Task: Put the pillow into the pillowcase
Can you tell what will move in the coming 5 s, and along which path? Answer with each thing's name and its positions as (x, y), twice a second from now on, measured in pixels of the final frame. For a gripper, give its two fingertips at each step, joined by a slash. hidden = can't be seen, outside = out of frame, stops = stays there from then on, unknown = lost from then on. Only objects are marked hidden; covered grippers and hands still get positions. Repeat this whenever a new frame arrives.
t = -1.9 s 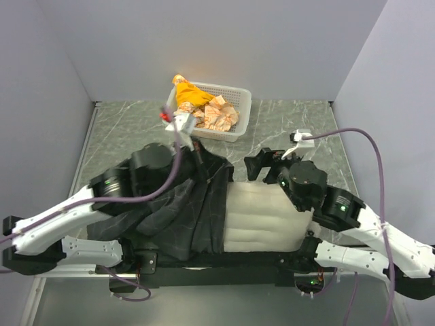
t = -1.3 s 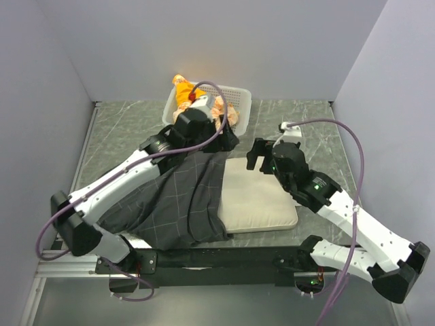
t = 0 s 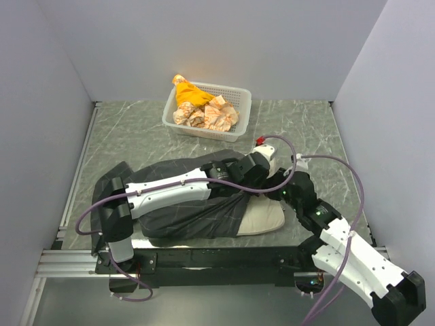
cream pillow: (214, 198) (219, 200) (219, 200) (219, 200) (224, 206) (216, 186) (210, 185) (205, 185) (200, 178) (200, 177) (197, 173)
dark checked pillowcase: (171, 197) (184, 202) (182, 200) (181, 201) (188, 208) (188, 183) (176, 183) (166, 184) (166, 177) (168, 175) (167, 170)
robot's left gripper: (259, 185)/(259, 185) (239, 189)/(257, 200) (228, 244)/(245, 260) (232, 239)/(246, 246) (253, 227)/(253, 227) (264, 158)/(264, 158) (240, 177)/(240, 177) (217, 151)/(217, 151) (218, 135)/(218, 135) (217, 135)/(217, 135) (257, 169)/(257, 169)
robot's right gripper: (260, 183)/(260, 183) (270, 186)/(270, 186) (270, 186)/(270, 186) (270, 186)/(270, 186) (272, 186)/(272, 186) (258, 191)/(258, 191) (247, 178)/(264, 181) (257, 171)/(279, 171) (256, 171)/(278, 167) (261, 172)/(276, 171) (243, 176)/(243, 176)

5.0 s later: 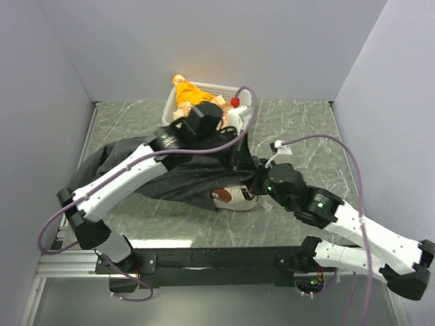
cream pillow: (197, 173) (200, 170) (196, 160) (196, 169) (197, 175) (207, 200) (211, 219) (194, 200) (191, 201) (190, 202) (212, 172)
dark checked pillowcase: (167, 170) (177, 168) (180, 159) (184, 160) (186, 162) (185, 191) (180, 224) (169, 213) (168, 213) (170, 211) (198, 183)
robot's left gripper: (257, 170)/(257, 170) (250, 150)/(266, 157) (199, 173)/(221, 177) (197, 205)/(218, 209) (196, 209)/(196, 209) (268, 213)/(268, 213) (224, 171)/(224, 171) (217, 155)/(217, 155) (229, 175)/(229, 175) (248, 155)/(248, 155) (262, 106)/(262, 106)
robot's right gripper: (243, 176)/(243, 176) (252, 155)/(252, 155) (252, 151)/(252, 151) (254, 165)/(254, 165) (256, 168)/(257, 168) (249, 177)/(249, 177) (260, 167)/(279, 175) (251, 198)/(269, 203) (252, 177)/(271, 181) (241, 188)/(241, 188) (259, 160)/(259, 160)

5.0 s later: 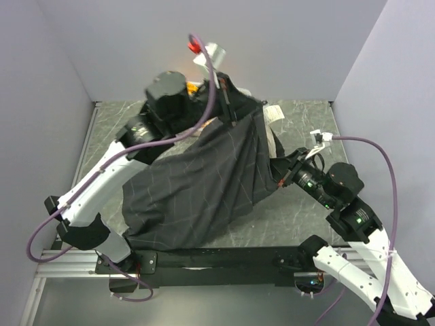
cream pillow: (214, 170) (209, 163) (213, 163) (213, 163) (215, 164) (215, 162) (250, 139) (259, 137) hidden hidden hidden
dark checked pillowcase: (200, 181) (190, 173) (190, 174) (190, 174) (192, 175) (192, 174) (245, 145) (262, 131) (254, 138) (257, 164) (241, 200)
robot's left gripper: (261, 102)/(261, 102) (242, 89)/(242, 89) (227, 91)/(227, 91) (227, 92)/(227, 92) (227, 95)/(227, 95) (223, 95)/(223, 95) (196, 81)/(197, 81) (190, 53)/(191, 53) (184, 33)/(185, 33) (166, 98)/(180, 95) (143, 121)/(161, 114)
robot's right gripper: (258, 160)/(258, 160) (265, 152)/(284, 155) (267, 156)/(277, 165) (262, 152)/(267, 161) (264, 151)/(266, 159) (257, 154)/(257, 154) (298, 87)/(298, 87) (325, 39)/(325, 39) (341, 33)/(341, 33) (250, 98)/(250, 98) (194, 174)/(214, 170)

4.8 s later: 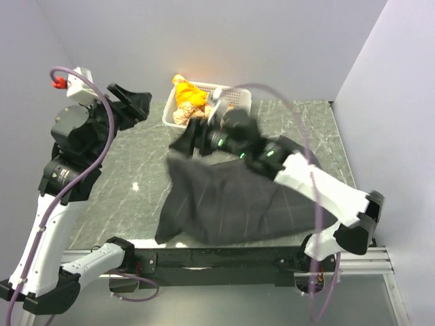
dark checked pillowcase: (243, 196) (235, 209) (238, 209) (246, 197) stops
robot's left gripper: (132, 101)/(151, 94) (171, 168)/(186, 161) (184, 178)/(189, 174) (188, 128)/(188, 128) (163, 162)/(173, 152) (159, 174)/(171, 160) (139, 167)/(147, 150) (143, 171)/(151, 155) (160, 179)/(167, 168) (136, 172)/(144, 157) (131, 168)/(140, 153)
robot's right gripper: (171, 145)/(187, 143) (241, 178)/(261, 179) (243, 200)/(263, 203) (265, 182)/(265, 182) (263, 198)/(263, 198) (220, 216)/(234, 209) (171, 236)/(183, 219) (183, 236)/(183, 236) (197, 228)/(198, 226) (158, 231)/(169, 224) (166, 222)/(176, 217)

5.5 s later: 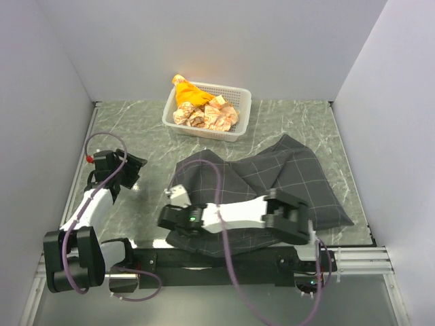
dark checked pillowcase: (252, 198) (253, 198) (253, 198) (258, 197) (258, 197) (252, 193) (235, 188) (218, 184) stops
robot's left gripper: (139, 175)/(146, 161) (161, 182)/(167, 171) (163, 194)/(169, 185) (168, 199)/(173, 192) (176, 197)/(176, 197) (156, 141)/(156, 141) (132, 132)/(132, 132) (100, 131)/(110, 114) (163, 171)/(177, 163) (186, 187)/(196, 186) (184, 183)/(184, 183)
robot's right gripper: (185, 223)/(185, 223) (212, 225)/(212, 225) (227, 229)/(227, 229) (256, 227)/(256, 227) (258, 221)/(258, 221) (227, 211)/(227, 211) (148, 189)/(148, 189) (133, 211)/(151, 197) (242, 202)/(258, 203) (228, 202)/(247, 199) (245, 202)/(245, 202)

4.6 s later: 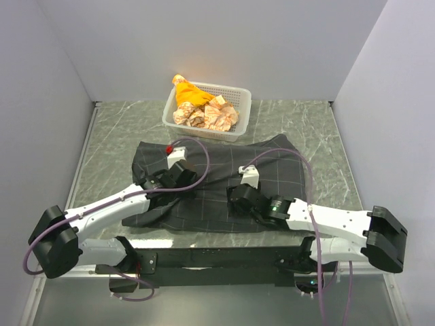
dark checked pillowcase: (217, 185) (217, 185) (214, 190) (216, 192) (222, 184) (211, 194) (215, 191) (231, 178) (226, 183) (222, 184) (219, 183)
robot's left gripper: (188, 187)/(190, 187) (181, 183)/(181, 183) (177, 215)/(177, 215) (175, 213)/(175, 213) (174, 188)/(174, 188) (170, 203)/(183, 197) (171, 178)/(190, 171) (185, 153)/(185, 153) (143, 161)/(153, 152) (135, 170)/(145, 159) (132, 142)/(132, 142)
robot's right gripper: (229, 204)/(246, 201) (249, 201)/(249, 201) (261, 186)/(282, 190) (280, 169)/(294, 178) (296, 138)/(297, 139) (279, 169)/(300, 177) (276, 175)/(288, 181) (298, 144)/(298, 144) (274, 160)/(290, 165) (209, 201)/(224, 194) (165, 225)/(178, 212)

